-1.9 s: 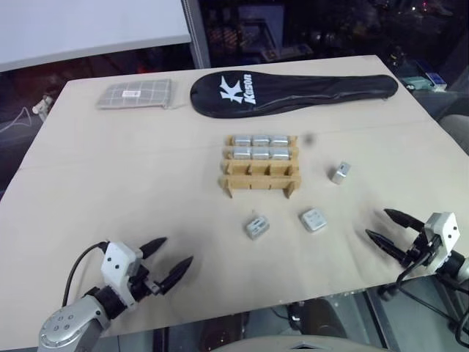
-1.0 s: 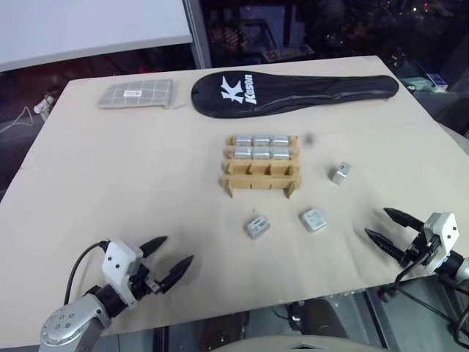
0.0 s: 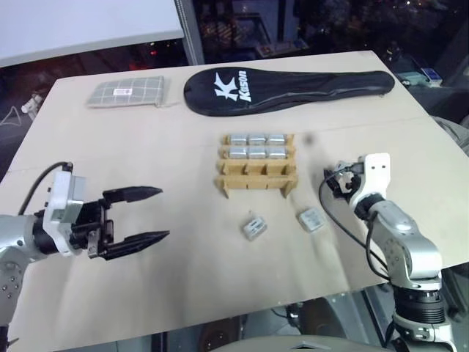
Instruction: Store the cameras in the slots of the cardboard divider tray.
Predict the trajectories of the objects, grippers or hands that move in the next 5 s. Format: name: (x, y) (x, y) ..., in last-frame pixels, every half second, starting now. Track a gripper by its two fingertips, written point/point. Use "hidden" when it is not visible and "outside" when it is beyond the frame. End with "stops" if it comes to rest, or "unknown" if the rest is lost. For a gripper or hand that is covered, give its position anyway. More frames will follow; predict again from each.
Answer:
small silver camera: (341, 173) (340, 172) (291, 135) (232, 157) (229, 164) (233, 168) (235, 169) stops
small silver camera: (311, 220) (311, 220) (306, 219) (311, 221) (310, 220) (309, 219) (310, 219) (311, 219) (309, 220) (295, 209) (251, 168)
left gripper: (163, 191)/(170, 232) (165, 183)/(171, 224) (158, 174)/(165, 215) (143, 178)/(155, 218) (133, 174)/(149, 214) (132, 175)/(148, 215) (147, 171)/(158, 210) (161, 178)/(165, 219) (170, 189)/(167, 232) (181, 185)/(182, 224) (214, 158)/(226, 178)
right gripper: (353, 169)/(325, 169) (347, 170)/(334, 172) (295, 128)/(285, 140) (234, 148)/(229, 164) (231, 154)/(228, 169) (231, 144)/(228, 173) (278, 171)/(284, 208) (306, 196)/(316, 232) (309, 207)/(316, 233) (298, 198)/(302, 220) (254, 154)/(256, 180)

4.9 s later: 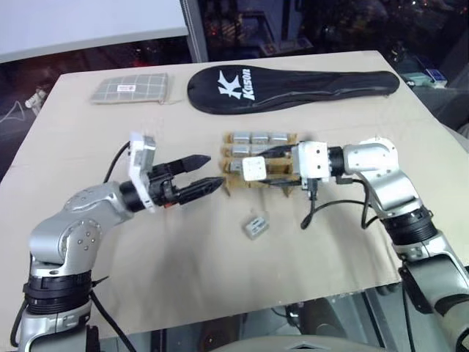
small silver camera: (254, 169) (240, 167) (234, 168) (229, 169) (256, 158) (264, 156) (266, 156) (265, 160) (267, 164) (266, 167) (263, 168)
left gripper: (211, 158)/(225, 179) (224, 160)/(230, 176) (220, 160)/(226, 170) (218, 161)/(222, 166) (247, 150)/(254, 160) (257, 149)/(262, 159) (259, 148)/(263, 160) (259, 152)/(263, 163) (261, 156)/(265, 166) (261, 151)/(266, 175) (225, 159)/(227, 191)
right gripper: (256, 155)/(258, 181) (242, 152)/(248, 177) (236, 151)/(243, 177) (231, 150)/(237, 180) (306, 157)/(296, 201) (373, 195)/(354, 231) (403, 207)/(379, 241) (403, 205)/(379, 239) (402, 204)/(378, 237) (398, 202)/(373, 235) (342, 193)/(331, 230)

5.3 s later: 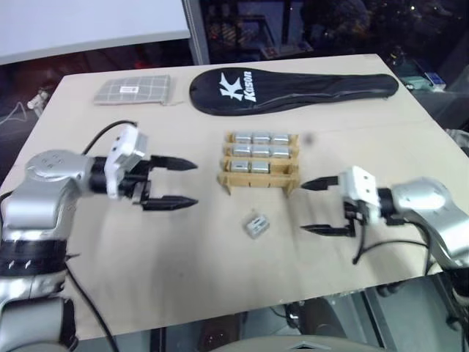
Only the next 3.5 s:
small silver camera: (257, 227) (260, 226) (260, 223) (260, 216) (274, 179) (286, 158) (282, 158) (280, 162)
left gripper: (198, 166)/(199, 202) (181, 192)/(186, 231) (174, 205)/(180, 248) (182, 206)/(180, 255) (184, 204)/(179, 253) (181, 191)/(182, 235) (177, 172)/(188, 207) (177, 172)/(188, 207)
right gripper: (300, 186)/(300, 227) (273, 197)/(281, 235) (260, 204)/(272, 234) (260, 204)/(268, 222) (277, 169)/(279, 183) (289, 149)/(288, 163) (286, 148)/(284, 163) (282, 153)/(281, 166)

